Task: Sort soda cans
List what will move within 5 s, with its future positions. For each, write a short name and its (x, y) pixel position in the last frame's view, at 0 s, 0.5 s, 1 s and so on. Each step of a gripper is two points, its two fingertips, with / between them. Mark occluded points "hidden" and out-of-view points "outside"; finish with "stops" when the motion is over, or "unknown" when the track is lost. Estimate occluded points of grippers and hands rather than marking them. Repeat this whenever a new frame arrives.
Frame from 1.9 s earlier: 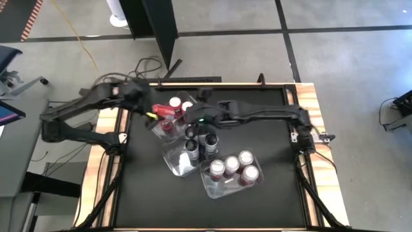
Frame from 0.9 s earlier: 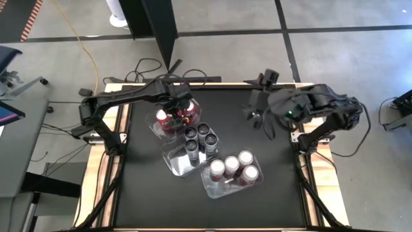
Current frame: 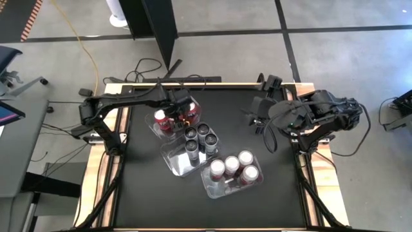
left gripper: (174, 123)/(184, 119) (173, 123)/(185, 119) (173, 123)/(186, 119) (173, 122)/(186, 118) (168, 119)/(179, 114) (155, 113)/(160, 109) (149, 120)/(152, 116) (148, 126)/(151, 121) (148, 132)/(150, 127) (149, 138)/(151, 131) (156, 139)/(158, 132)
right gripper: (247, 122)/(241, 110) (247, 122)/(241, 110) (247, 121)/(241, 110) (246, 122)/(241, 111) (242, 129)/(238, 118) (238, 144)/(236, 130) (247, 165)/(248, 151) (249, 171)/(251, 160) (251, 176)/(253, 169) (251, 179)/(253, 175) (247, 173)/(249, 168)

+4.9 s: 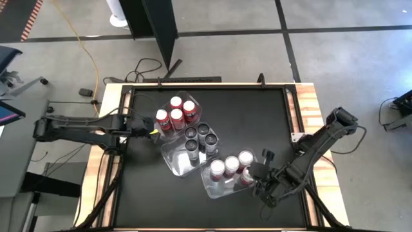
clear bin with maroon cans: (232, 176) (232, 176) (232, 176) (227, 177) (219, 180) (212, 184) stops
left gripper: (156, 139)/(158, 131) (155, 140)/(157, 133) (150, 137)/(152, 128) (147, 136)/(151, 126) (146, 137)/(151, 126) (147, 138)/(152, 128) (149, 146)/(158, 134) (152, 155)/(163, 140) (157, 157)/(167, 143) (164, 157)/(169, 142) (163, 154)/(167, 142)
right gripper: (244, 173)/(246, 168) (257, 173)/(259, 168) (257, 175)/(259, 170) (251, 174)/(253, 169) (242, 173)/(243, 168) (237, 173)/(237, 168) (239, 174)/(239, 169) (241, 174)/(242, 171) stops

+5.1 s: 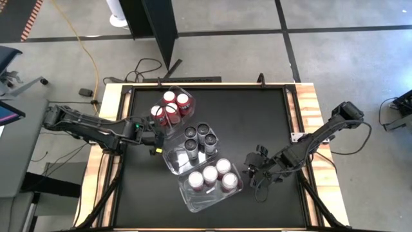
red soda can: (173, 114) (173, 114) (173, 114) (172, 114) (171, 112) (169, 110) (168, 108) (166, 106) (165, 105) (163, 103) (162, 101)
clear bin with red cans: (169, 113) (169, 113) (169, 113) (169, 112) (168, 110) (166, 109) (164, 107) (163, 105) (162, 104) (161, 102) (160, 101)
left gripper: (163, 154)/(167, 142) (163, 154)/(167, 144) (164, 154)/(168, 145) (166, 152)/(170, 144) (167, 148)/(171, 141) (166, 143)/(171, 136) (165, 138)/(170, 132) (164, 134)/(169, 128) (162, 132)/(167, 126) (160, 130)/(165, 124) (158, 128)/(163, 122)

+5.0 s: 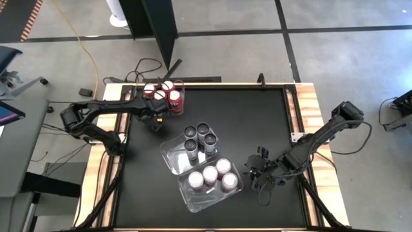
red soda can: (162, 101) (162, 101) (162, 101) (161, 101) (159, 101) (157, 100) (155, 100) stops
left gripper: (158, 128)/(163, 122) (159, 128)/(163, 123) (166, 125)/(170, 121) (178, 119)/(182, 115) (185, 113)/(187, 110) (187, 110)/(189, 106) (184, 109)/(187, 105) (182, 108)/(185, 105) (178, 112)/(181, 108) (166, 129)/(170, 125) (164, 146)/(169, 141)
right gripper: (243, 175)/(244, 172) (241, 172)/(242, 169) (237, 167)/(237, 164) (235, 164)/(235, 162) stops

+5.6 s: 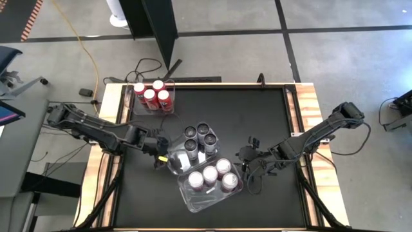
clear bin with silver cans: (189, 150) (185, 150) (182, 150) (180, 150) (179, 150) (178, 150) (178, 150) (178, 150) (177, 149) stops
left gripper: (163, 167)/(168, 161) (160, 162)/(165, 158) (157, 159)/(162, 155) (155, 157)/(159, 154) (154, 158)/(158, 154) (153, 157)/(157, 152) (151, 159)/(157, 151) (151, 166)/(158, 157) (156, 168)/(159, 160) (160, 171)/(161, 163) (164, 173)/(163, 166)
right gripper: (234, 164)/(234, 162) (233, 165)/(234, 162) (233, 165)/(234, 163) (233, 166)/(234, 163) (232, 164)/(232, 162) (227, 155)/(228, 150) (218, 143)/(219, 135) (209, 143)/(209, 139) (206, 143)/(206, 139) (203, 144)/(203, 139) (200, 144)/(200, 140)

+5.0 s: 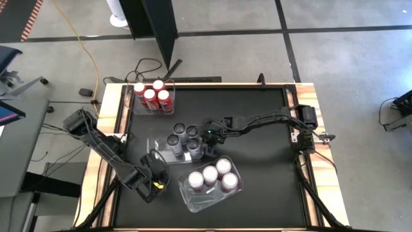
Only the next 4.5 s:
clear bin with silver cans: (174, 147) (171, 142) (166, 137) (160, 134) (156, 132) (154, 131) (154, 131) (154, 129) stops
left gripper: (164, 173)/(163, 166) (161, 167)/(160, 160) (160, 161)/(159, 155) (161, 157)/(159, 151) (160, 154)/(158, 149) (159, 152)/(157, 147) (160, 151)/(158, 146) (162, 155)/(162, 151) (165, 158)/(166, 155) (167, 160)/(170, 157)
right gripper: (200, 144)/(200, 140) (197, 142)/(197, 137) (193, 137)/(193, 133) (186, 135)/(186, 130) (182, 132)/(182, 128) (180, 131)/(180, 127) (180, 131)/(180, 127) (179, 130)/(179, 126) stops

